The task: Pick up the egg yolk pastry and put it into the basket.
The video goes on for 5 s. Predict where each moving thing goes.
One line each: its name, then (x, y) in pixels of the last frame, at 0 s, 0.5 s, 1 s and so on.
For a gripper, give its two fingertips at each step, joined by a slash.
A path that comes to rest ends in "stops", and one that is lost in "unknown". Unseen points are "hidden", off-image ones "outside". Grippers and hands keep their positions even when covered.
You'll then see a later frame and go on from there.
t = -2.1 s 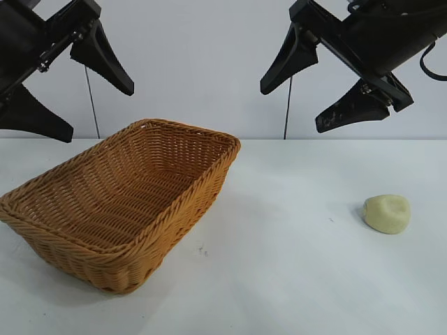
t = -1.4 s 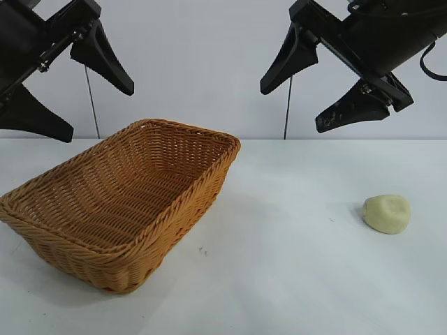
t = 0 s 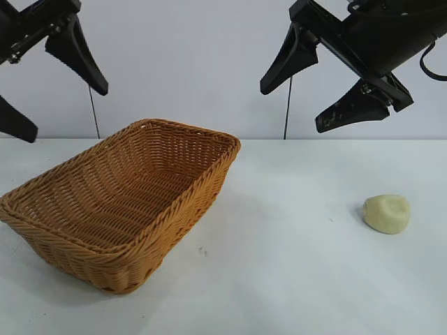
wicker basket: (122, 202) (122, 202) (122, 202) (122, 202) (133, 205) (152, 209) (167, 201) (181, 193) (186, 203) (186, 214) (186, 215)
robot's left gripper: outside/(59, 101) outside/(35, 121) outside/(31, 163) (9, 247)/(67, 210) (33, 269)/(72, 242) (43, 251)/(54, 244) (57, 186)/(68, 182) (83, 188)/(93, 186) (87, 209)/(97, 208) (79, 211)/(113, 205) (64, 165)/(112, 158)

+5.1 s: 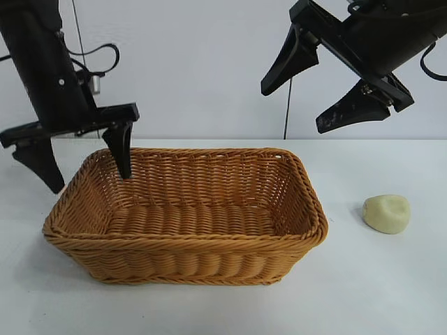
robot's left gripper: (57, 137)/(104, 132) (15, 114)/(63, 117) outside outside outside stops
robot's right gripper: (275, 105)/(310, 129) (275, 105)/(310, 129) (275, 105)/(310, 129) (275, 105)/(310, 129) (275, 105)/(310, 129) (276, 105)/(310, 129) (276, 105)/(310, 129) (329, 121)/(367, 138) (393, 143)/(438, 152) (372, 195)/(413, 203) (375, 226)/(400, 231)

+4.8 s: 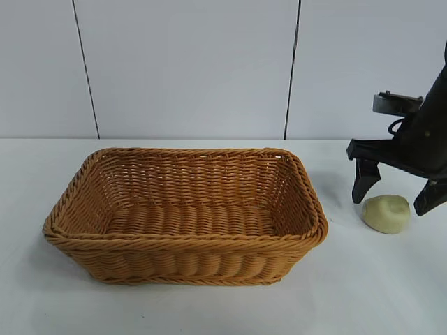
pale yellow egg yolk pastry: (386, 214) (387, 211) (399, 163) (403, 121) (347, 99) (229, 127) (182, 171) (167, 192) (167, 203) (168, 209) (168, 209)
robot's right gripper: (368, 225)/(407, 234) (384, 215)/(392, 217) (402, 155)/(411, 157) (396, 107)/(404, 108) (272, 119)/(280, 120) (167, 164)/(174, 163) (159, 195)/(175, 193) (160, 190)/(203, 181) (231, 119)/(271, 112) (383, 105)/(427, 104) (432, 132)/outside

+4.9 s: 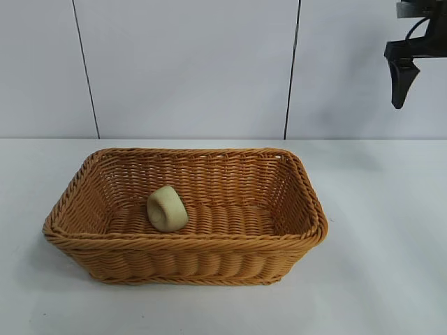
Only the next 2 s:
robot's right gripper: (425, 125)/outside outside outside stops

